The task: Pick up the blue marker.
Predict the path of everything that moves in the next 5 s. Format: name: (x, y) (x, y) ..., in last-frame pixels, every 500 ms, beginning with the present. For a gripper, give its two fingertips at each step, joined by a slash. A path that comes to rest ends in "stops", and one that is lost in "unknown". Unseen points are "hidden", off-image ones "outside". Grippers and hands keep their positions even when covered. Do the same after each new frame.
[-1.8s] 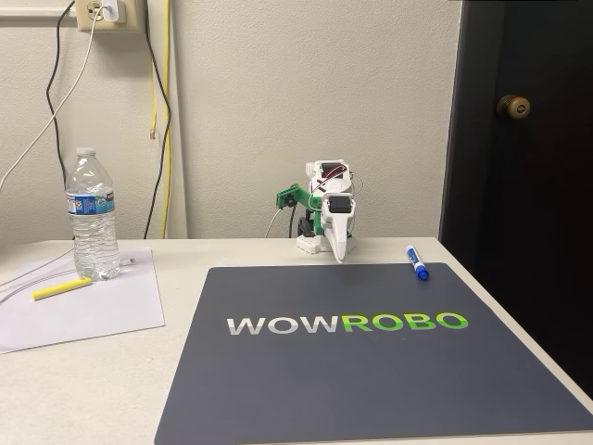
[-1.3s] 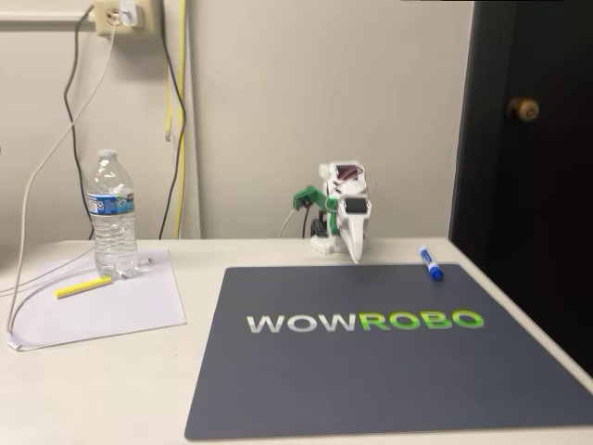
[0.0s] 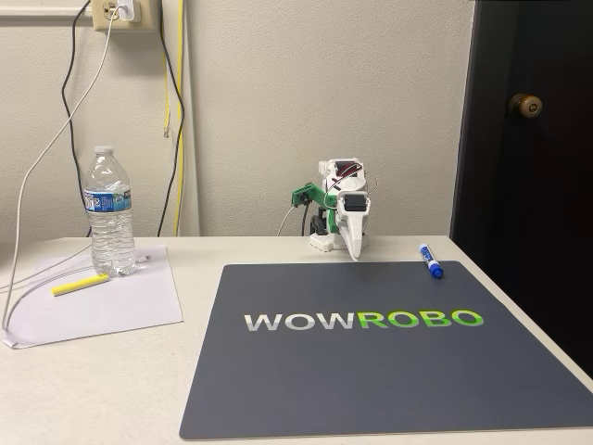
robot gripper: (355, 261)/(357, 259) (355, 261)/(357, 259) (353, 251)/(355, 250) (355, 227)/(357, 225) (361, 209)/(364, 207) (370, 207)/(375, 204) (385, 207)/(389, 204) (402, 208)/(406, 206) (416, 210)/(420, 209) (417, 219)/(430, 219) (412, 232)/(437, 230)

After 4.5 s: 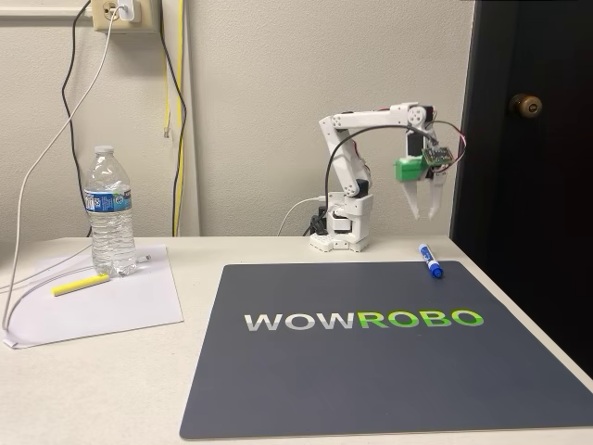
blue marker: (431, 261) (431, 261) (431, 261) (431, 261) (431, 261) (424, 261) (423, 256) (419, 241) (394, 195) (358, 162) (345, 152)
robot gripper: (417, 219)/(430, 219) (412, 232)/(437, 230) (413, 246)/(439, 245) (414, 259)/(441, 257) (413, 264)/(441, 263) (413, 265)/(432, 265) (416, 261)/(431, 260) (413, 246)/(427, 244) (387, 199)/(399, 192) (354, 168)/(357, 156) (341, 161)/(340, 146)

